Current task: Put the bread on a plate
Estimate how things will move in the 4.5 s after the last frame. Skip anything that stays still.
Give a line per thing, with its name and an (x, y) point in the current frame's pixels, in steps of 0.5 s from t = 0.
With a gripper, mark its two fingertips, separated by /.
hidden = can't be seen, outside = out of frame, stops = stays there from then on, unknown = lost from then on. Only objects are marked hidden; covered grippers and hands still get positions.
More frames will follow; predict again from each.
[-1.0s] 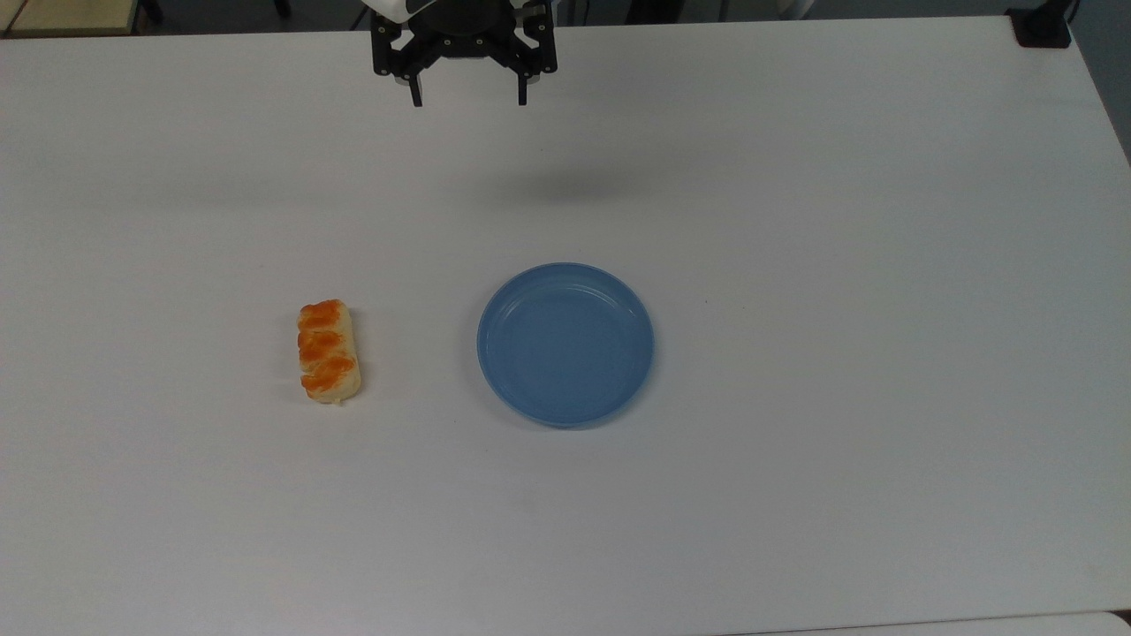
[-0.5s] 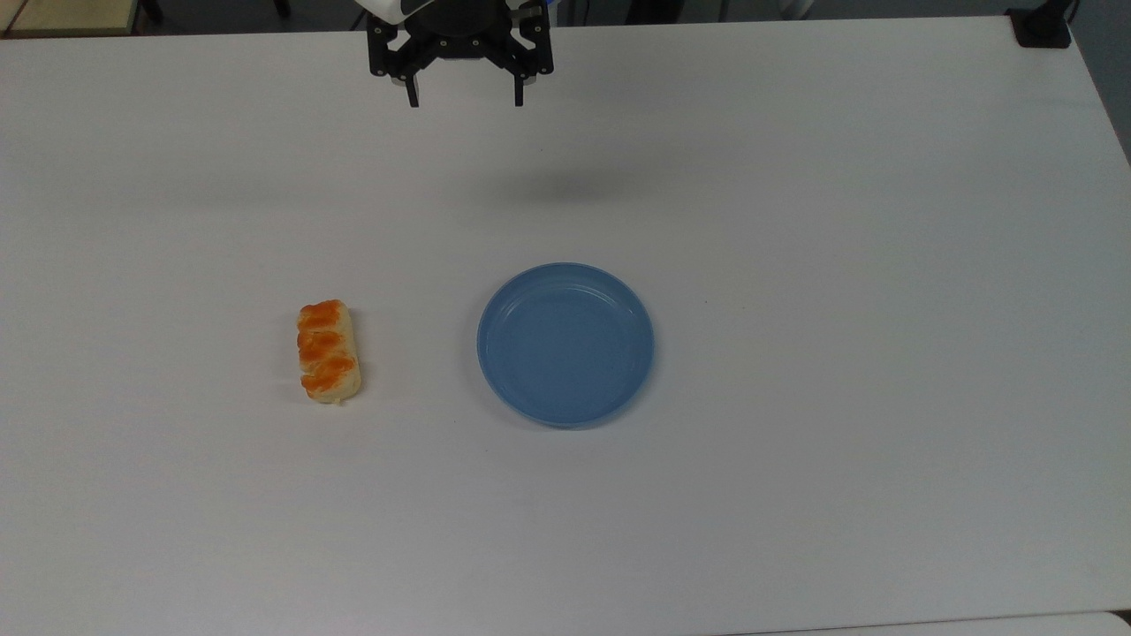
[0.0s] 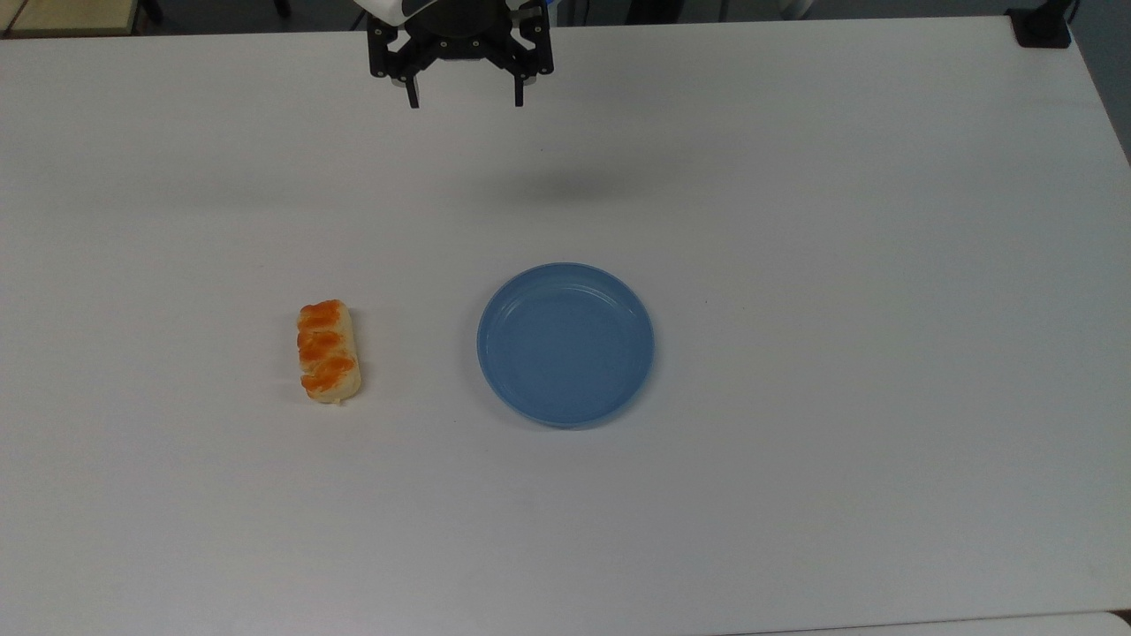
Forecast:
toasted bread loaf: (329, 352) (329, 352) (329, 352) (329, 352) (325, 358) (360, 341) (520, 331) (581, 341) (580, 351) (580, 352)
gripper: (417, 101)/(511, 99) (399, 172)/(491, 166) (322, 284)/(409, 285) (286, 349)/(369, 354) (302, 375)/(357, 378) (338, 364)/(364, 364) (525, 348)/(553, 347) (561, 358)/(603, 357) (537, 349)/(618, 348) (453, 213)/(546, 218)

